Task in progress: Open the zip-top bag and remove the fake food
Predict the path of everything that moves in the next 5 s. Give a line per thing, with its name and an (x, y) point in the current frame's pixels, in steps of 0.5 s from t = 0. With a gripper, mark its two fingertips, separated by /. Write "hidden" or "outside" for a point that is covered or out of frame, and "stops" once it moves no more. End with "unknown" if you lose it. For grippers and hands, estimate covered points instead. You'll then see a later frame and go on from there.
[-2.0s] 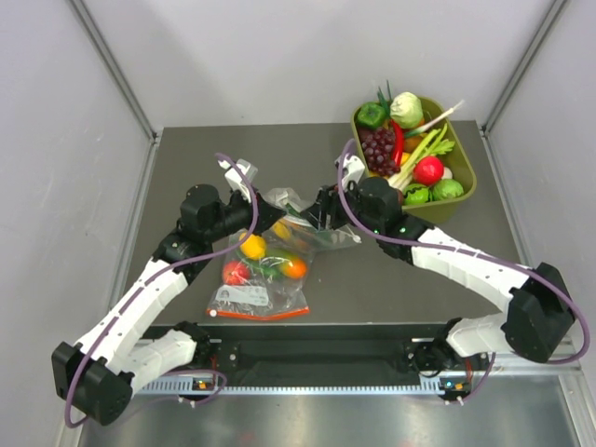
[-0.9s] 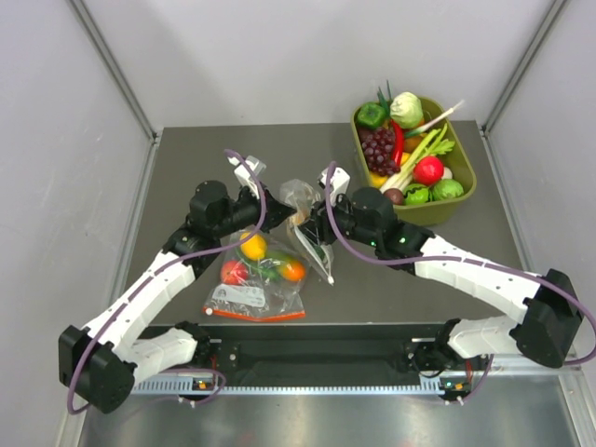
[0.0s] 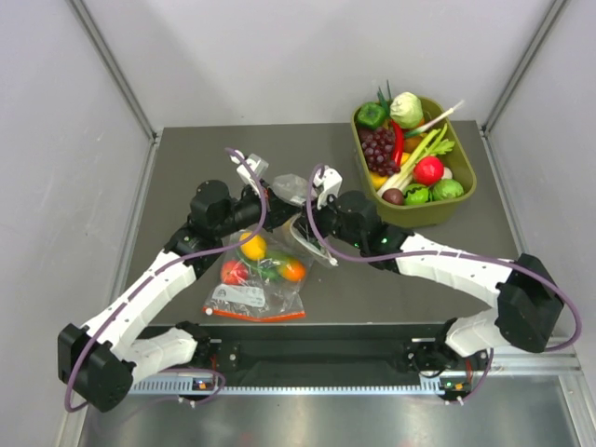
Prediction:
clear polka-dot zip-top bag: (302, 220) (298, 218) (312, 222) (318, 237) (321, 240) (324, 241) stops
gray toy fish: (305, 231) (302, 230) (314, 234) (320, 250) (324, 251) (327, 252) (328, 252) (327, 249) (328, 250) (330, 250) (328, 244)
yellow-orange toy mango: (291, 226) (285, 225) (301, 218) (312, 233) (309, 241) (310, 242) (311, 242) (315, 237) (318, 235) (317, 237) (321, 240)
dark green toy cucumber: (312, 237) (311, 234) (321, 240) (327, 255) (331, 254) (334, 254) stops
robot's left gripper: (301, 207)/(301, 207) (298, 205)/(298, 205) (289, 203)/(289, 203) (299, 210)/(299, 210) (307, 222)/(307, 222) (308, 222)/(308, 222) (308, 221)/(308, 221) (307, 217)/(307, 217) (307, 211)/(307, 211) (305, 223)/(305, 223) (305, 225)/(305, 225)
robot's right gripper: (292, 221)/(301, 215) (295, 218)/(295, 218) (315, 220)/(316, 220) (313, 237)/(313, 237) (320, 235)/(333, 225) (326, 223)/(337, 217) (325, 229)/(330, 226) (320, 228)/(320, 228) (323, 226)/(324, 226) (328, 225)/(329, 224) (322, 227)/(322, 227)

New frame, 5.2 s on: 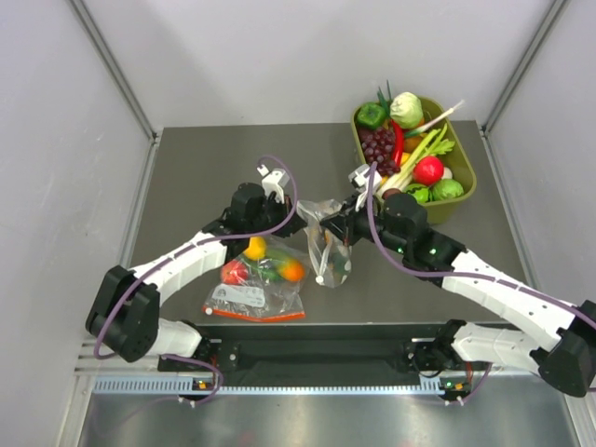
clear polka-dot zip-top bag: (326, 241) (328, 240) (330, 241) (332, 240) (333, 240) (334, 241) (335, 241) (336, 242) (333, 237) (328, 229) (325, 231)
gray toy fish: (327, 241) (323, 219) (347, 182) (403, 137) (424, 127) (428, 130) (423, 142) (414, 146) stops
yellow-orange toy mango: (324, 242) (326, 254) (325, 258) (326, 260) (326, 260) (327, 260) (328, 261) (327, 260) (323, 256) (317, 249) (318, 250)
dark green toy cucumber: (338, 255) (340, 254) (341, 250) (341, 248) (342, 248) (344, 252) (345, 253) (345, 253) (342, 249) (336, 241) (333, 242)
robot's right gripper: (321, 220)/(321, 220) (321, 192)/(321, 192) (353, 153)/(353, 153) (414, 111)/(414, 111) (442, 101)/(442, 101) (428, 120)/(428, 120) (409, 139)/(419, 137) (412, 134)/(433, 129) (350, 179)/(367, 165) (318, 240)/(331, 223) (343, 234)/(362, 217)

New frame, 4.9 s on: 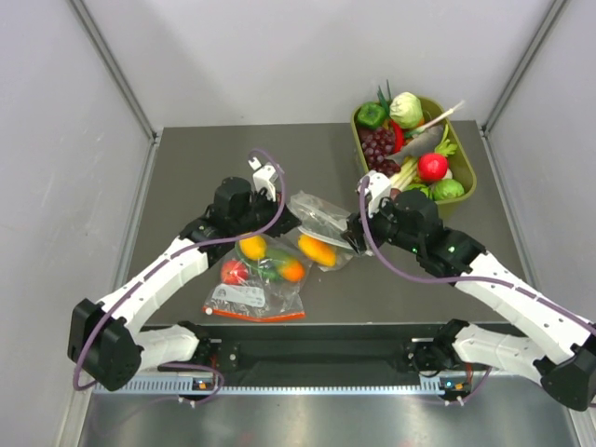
yellow-orange toy mango: (318, 250) (319, 250) (324, 249) (336, 243) (336, 242) (337, 241) (339, 241) (336, 243) (331, 245) (327, 246) (322, 243)
dark green toy cucumber: (333, 242) (334, 240) (334, 236) (337, 224) (337, 226) (341, 231) (339, 230) (333, 229) (329, 232) (325, 233) (324, 232)
robot's left gripper: (301, 222)/(301, 222) (300, 223)/(300, 223) (297, 228)/(297, 228) (295, 233)/(295, 233) stops
robot's right gripper: (342, 233)/(360, 216) (345, 237)/(362, 221) (351, 223)/(353, 222) (369, 199)/(369, 199) (355, 203)/(374, 197) (315, 218)/(328, 201) (306, 232)/(321, 219) (322, 218)/(340, 210) (323, 233)/(340, 223) (320, 239)/(336, 227) (316, 237)/(332, 225)

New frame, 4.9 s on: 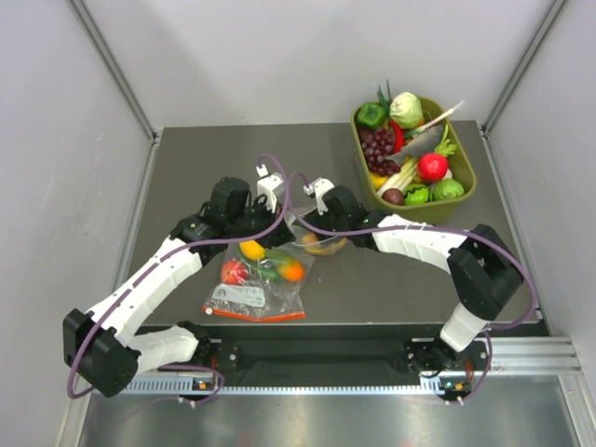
clear polka-dot zip-top bag: (319, 231) (317, 237) (315, 242) (328, 242) (338, 250) (349, 256) (352, 260) (347, 263) (334, 253) (325, 236) (316, 227)
yellow-orange toy mango: (323, 243) (317, 242) (311, 241) (312, 228) (315, 228) (321, 231) (324, 234) (310, 237) (327, 208) (372, 164) (397, 165)
dark green toy cucumber: (324, 232) (321, 236) (318, 240) (336, 250) (348, 268) (357, 279) (357, 283) (351, 285) (338, 274) (326, 256) (314, 235)
robot's left gripper: (295, 238)/(295, 238) (295, 238)/(295, 238) (294, 240)/(294, 240) (291, 238)/(291, 238) (291, 236)/(291, 236) (303, 233)/(303, 233) (309, 234)/(309, 234) (309, 228)/(309, 228) (300, 226)/(300, 226) (289, 212)/(289, 212) (285, 209)/(285, 209)
robot's right gripper: (317, 236)/(333, 225) (309, 253)/(321, 237) (306, 259)/(318, 245) (318, 241)/(329, 231) (322, 244)/(333, 234) (326, 246)/(337, 236) (328, 250)/(339, 240) (314, 255)/(320, 243) (312, 236)/(317, 221) (381, 171)/(395, 165) (398, 185)/(413, 184)

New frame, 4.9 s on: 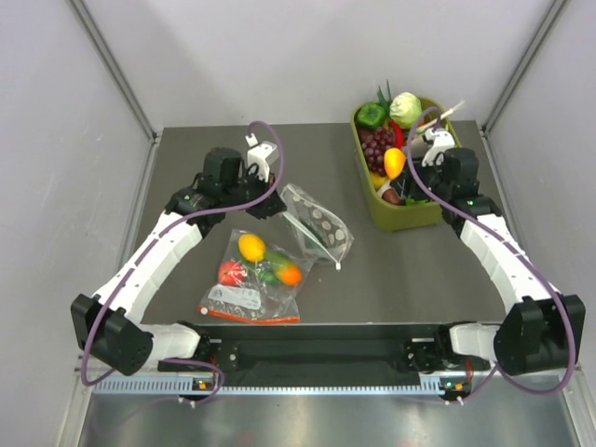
clear polka-dot zip-top bag: (317, 226) (313, 229) (313, 230) (313, 230) (313, 231) (313, 231) (312, 227) (311, 226) (309, 227) (305, 231) (304, 234)
yellow-orange toy mango: (395, 165) (402, 165) (399, 173) (398, 177) stops
dark green toy cucumber: (315, 236) (313, 235) (313, 235) (313, 235) (313, 235) (313, 235) (306, 239) stops
robot's left gripper: (286, 207)/(286, 207) (281, 214)/(281, 214) (280, 214)/(280, 214) (281, 216)/(281, 216) (280, 216)/(280, 216) (280, 215)/(280, 215) (281, 216)/(281, 216) (281, 217)/(281, 217) (282, 218)/(282, 218) (281, 225)/(281, 225) (279, 225)/(279, 225)
robot's right gripper: (394, 182)/(409, 181) (402, 182)/(419, 181) (402, 185)/(431, 183) (411, 177)/(442, 174) (334, 198)/(356, 182) (288, 239)/(297, 225) (291, 224)/(309, 214) (303, 211)/(322, 206) (302, 219)/(319, 211) (297, 242)/(310, 230) (298, 247)/(306, 238)

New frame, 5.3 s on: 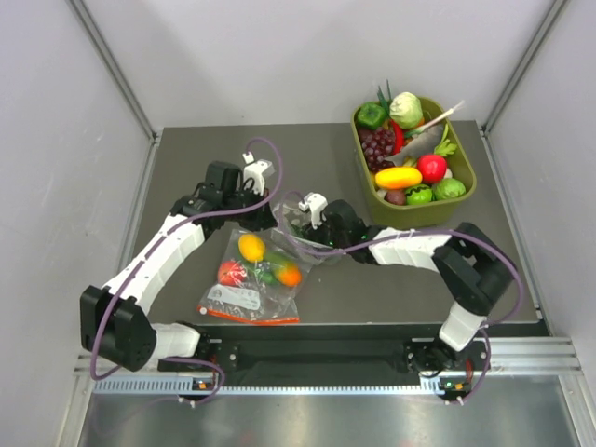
clear polka-dot zip-top bag: (306, 235) (314, 233) (313, 231) (297, 212) (285, 187) (283, 188) (289, 197) (296, 205) (307, 219) (314, 218) (314, 218)
dark green toy cucumber: (307, 237) (310, 230) (310, 228) (300, 207) (300, 209) (301, 215) (301, 221) (300, 226) (312, 254) (321, 276) (326, 221)
robot's left gripper: (276, 223)/(276, 223) (276, 223)/(276, 223) (275, 221)/(275, 221) (273, 221)/(273, 221) (256, 211)/(271, 215) (250, 200)/(270, 206) (253, 211)/(274, 214) (264, 218)/(271, 219) (265, 219)/(271, 220) (263, 218)/(269, 218) (238, 193)/(255, 195)
robot's right gripper: (306, 247)/(315, 239) (310, 238)/(319, 230) (307, 237)/(317, 229) (287, 208)/(297, 201) (292, 209)/(302, 202) (296, 221)/(306, 214) (298, 223)/(308, 216) (301, 234)/(311, 226) (311, 261)/(320, 252) (322, 290)/(328, 279) (336, 214)/(346, 205)

